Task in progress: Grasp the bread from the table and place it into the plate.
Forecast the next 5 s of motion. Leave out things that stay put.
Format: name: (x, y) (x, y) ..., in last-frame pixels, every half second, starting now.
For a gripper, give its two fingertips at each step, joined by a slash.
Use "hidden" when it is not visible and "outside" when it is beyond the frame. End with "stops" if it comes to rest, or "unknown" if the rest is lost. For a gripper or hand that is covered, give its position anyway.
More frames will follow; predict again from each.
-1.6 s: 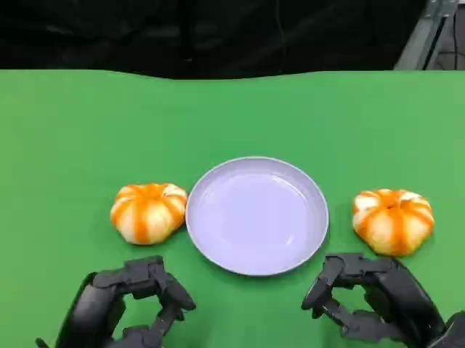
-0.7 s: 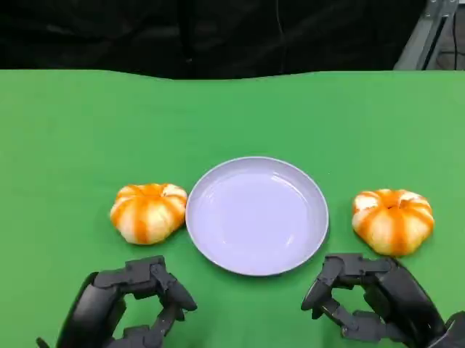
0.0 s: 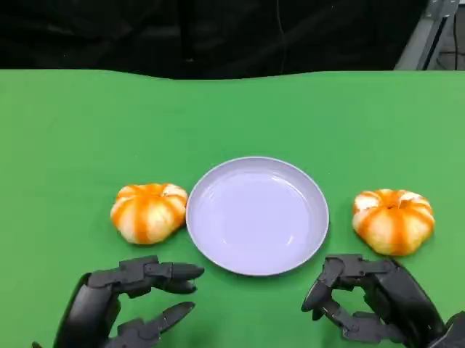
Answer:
left gripper: (194, 304)/(204, 270) (179, 294)/(177, 239) (164, 284)/(150, 207) (161, 278)/(149, 193) (166, 275)/(162, 191) (165, 270)/(170, 193) (164, 271)/(171, 203) (163, 267)/(169, 201) (162, 263)/(167, 198) (162, 260)/(167, 196) (158, 253)/(163, 192)

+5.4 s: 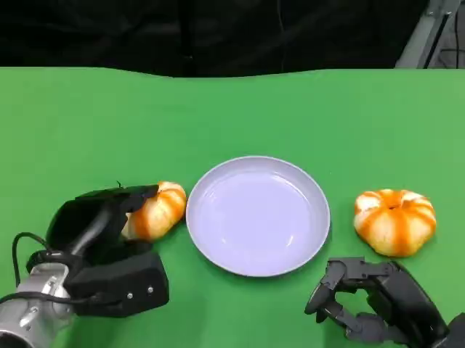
orange-striped bread roll: (149, 210) (149, 210) (149, 209) (150, 209) (151, 208) (156, 198) (169, 185) (185, 178) (217, 190) (240, 203) (250, 213)
left gripper: (153, 245)/(159, 187) (151, 243)/(161, 190) (150, 241)/(163, 193) (149, 240)/(165, 195) (150, 241)/(164, 194) (154, 232)/(167, 185) (164, 221)/(179, 173) (178, 214)/(195, 166) (205, 225)/(226, 179) (225, 235)/(251, 190) (235, 240)/(262, 196)

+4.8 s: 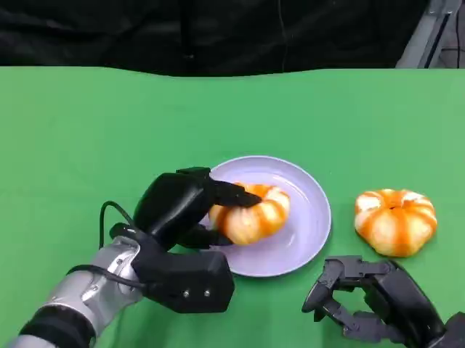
left gripper: (234, 241)/(262, 199) (237, 238)/(262, 191) (241, 234)/(261, 182) (243, 224)/(259, 166) (246, 208)/(257, 144) (238, 203)/(244, 134) (215, 211)/(216, 140) (192, 219)/(188, 146) (178, 236)/(172, 163) (180, 268)/(175, 196) (181, 299)/(178, 229)

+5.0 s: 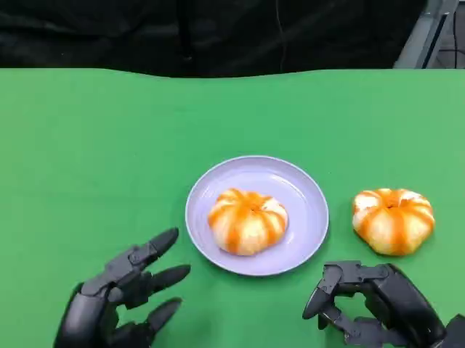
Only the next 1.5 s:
left gripper: (181, 299)/(178, 229) (173, 299)/(179, 251) (165, 298)/(180, 273) (158, 297)/(182, 295)

